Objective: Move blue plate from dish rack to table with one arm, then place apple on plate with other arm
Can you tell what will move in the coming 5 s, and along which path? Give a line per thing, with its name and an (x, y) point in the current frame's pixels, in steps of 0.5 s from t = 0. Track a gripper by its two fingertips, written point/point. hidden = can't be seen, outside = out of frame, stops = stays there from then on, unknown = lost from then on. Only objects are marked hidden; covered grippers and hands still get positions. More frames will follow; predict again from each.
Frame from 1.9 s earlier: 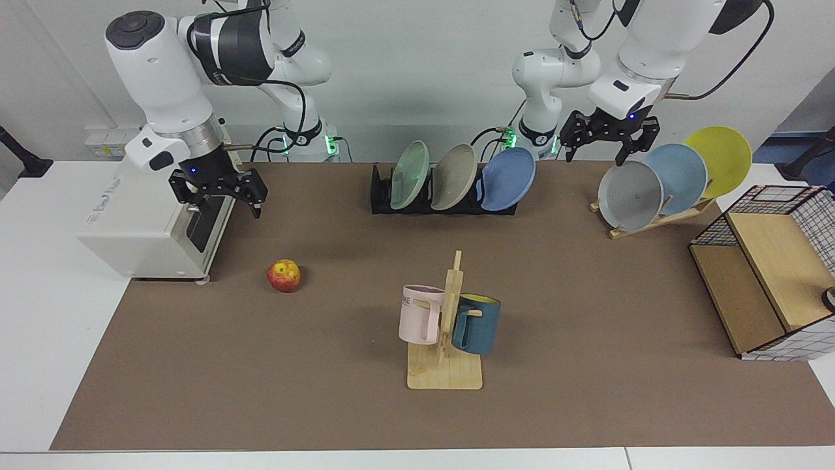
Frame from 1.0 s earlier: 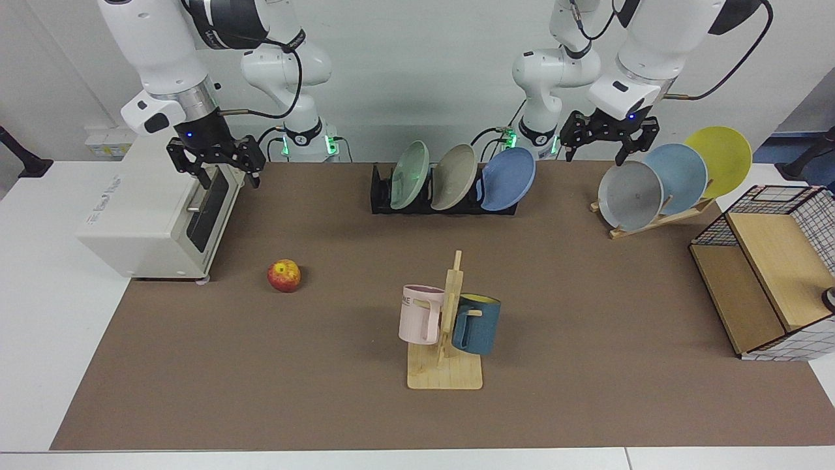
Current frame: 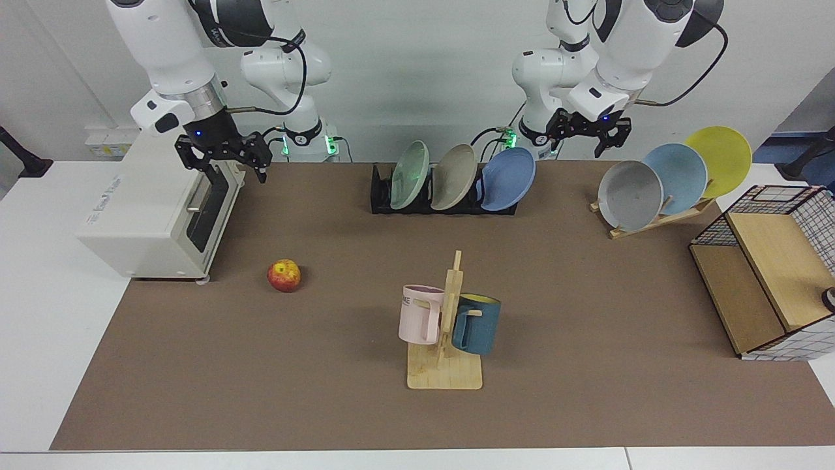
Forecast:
blue plate: (506, 179) (506, 179) (505, 180) (502, 179) (512, 177) (529, 190) (503, 225) (477, 245) (451, 252) (432, 249) (425, 249)
red apple: (284, 275) (284, 275) (284, 275) (284, 275) (284, 275) (284, 275) (280, 276) (275, 266) (261, 235) (257, 221) (259, 221)
left gripper: (211, 181)/(264, 181) (224, 202)/(272, 203) (245, 232)/(291, 233) (256, 258)/(299, 258) (261, 267)/(301, 267) (264, 276)/(301, 276) (263, 276)/(298, 277) (257, 265)/(294, 266) (241, 232)/(283, 235) (236, 218)/(280, 221) (238, 218)/(281, 221)
right gripper: (553, 151)/(598, 157) (526, 178)/(565, 185) (513, 180)/(547, 188) (507, 169)/(525, 175) (514, 161)/(527, 165) (544, 179)/(554, 181) (521, 217)/(529, 220) (495, 238)/(501, 242) (469, 245)/(475, 249) (449, 242)/(454, 247) (442, 241)/(447, 246)

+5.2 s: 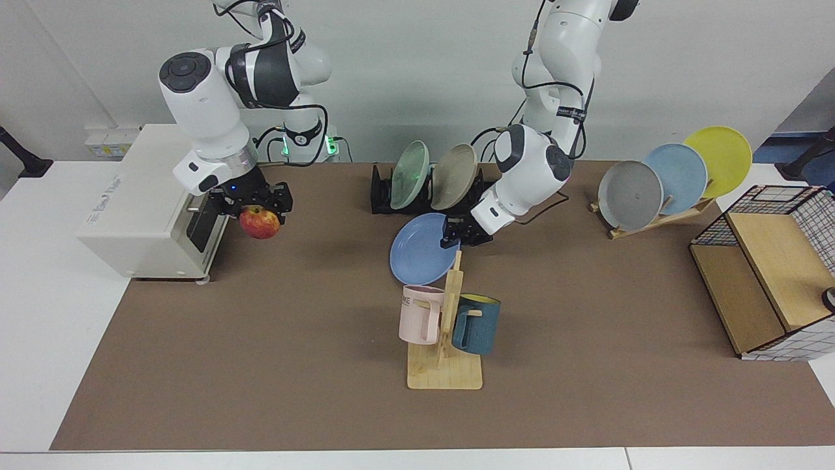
red apple: (260, 221) (290, 221) (328, 221) (391, 224) (413, 236) stops
left gripper: (239, 218)/(282, 221) (269, 218)/(312, 221) (308, 218)/(349, 221) (373, 222)/(410, 223) (396, 234)/(431, 235) (395, 240)/(430, 241) (387, 236)/(425, 238) (361, 225)/(403, 226) (274, 234)/(322, 229) (207, 213)/(257, 208) (196, 205)/(248, 200)
right gripper: (441, 242)/(446, 247) (457, 238)/(476, 244) (494, 218)/(524, 224) (548, 180)/(596, 184) (561, 179)/(609, 184) (571, 178)/(620, 182) (586, 177)/(636, 180) stops

